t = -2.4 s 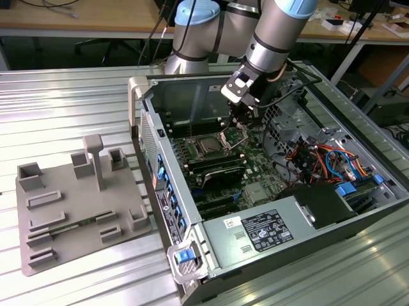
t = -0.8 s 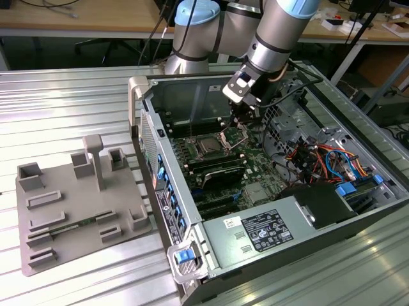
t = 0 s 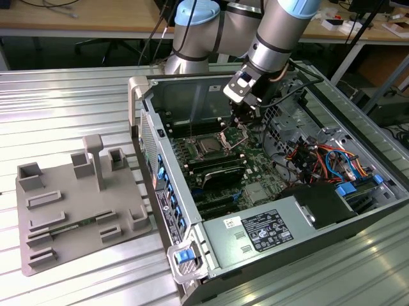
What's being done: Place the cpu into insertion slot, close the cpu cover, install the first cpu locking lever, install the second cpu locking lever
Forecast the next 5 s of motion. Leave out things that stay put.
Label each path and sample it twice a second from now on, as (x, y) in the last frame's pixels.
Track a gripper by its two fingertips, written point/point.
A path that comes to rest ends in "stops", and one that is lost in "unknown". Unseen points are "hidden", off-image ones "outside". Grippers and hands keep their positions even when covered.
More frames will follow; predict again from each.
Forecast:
gripper: (234, 122)/(234, 122) (234, 122)/(234, 122) (234, 122)/(234, 122) (235, 122)/(235, 122) (235, 122)/(235, 122) (236, 122)/(236, 122) (236, 122)/(236, 122) (237, 121)/(237, 121) (239, 120)/(239, 120) (242, 119)/(242, 119) (249, 118)/(249, 118)

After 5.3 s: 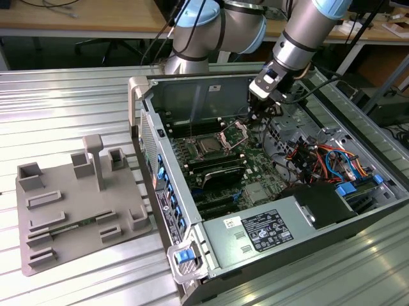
metal CPU socket cover: (234, 136) (234, 136) (233, 136) (232, 135) (231, 135) (230, 134) (229, 134) (227, 133) (227, 133) (225, 133) (216, 140)
gripper: (250, 119)/(250, 119) (251, 122)/(251, 122) (252, 125)/(251, 125) (249, 126)/(248, 126) (245, 126)/(245, 126) (242, 127)/(242, 127) (240, 127)/(240, 127) (238, 128)/(238, 127) (236, 128)/(236, 128) (235, 128)/(235, 128) (233, 128)/(233, 128)

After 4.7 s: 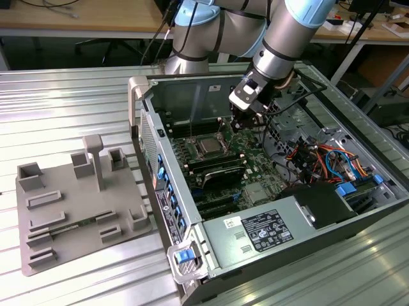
metal CPU socket cover: (224, 133) (210, 145) stops
gripper: (235, 128)/(234, 128) (232, 128)/(232, 128) (230, 129)/(230, 129) (229, 129)/(229, 129) (228, 129)/(228, 129) (227, 129)/(227, 129) (224, 130)/(224, 130) (221, 131)/(221, 131) (219, 133)/(219, 133) (213, 136)/(213, 135) (209, 141)/(208, 140)

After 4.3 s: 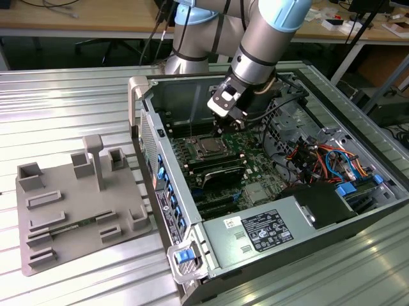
gripper: (216, 134)/(215, 134) (211, 139)/(210, 139) (208, 142)/(207, 142) (207, 143)/(207, 143) (207, 143)/(207, 142) (209, 142)/(209, 141) (213, 140)/(213, 140) (215, 138)/(215, 138) (216, 134)/(216, 134) stops

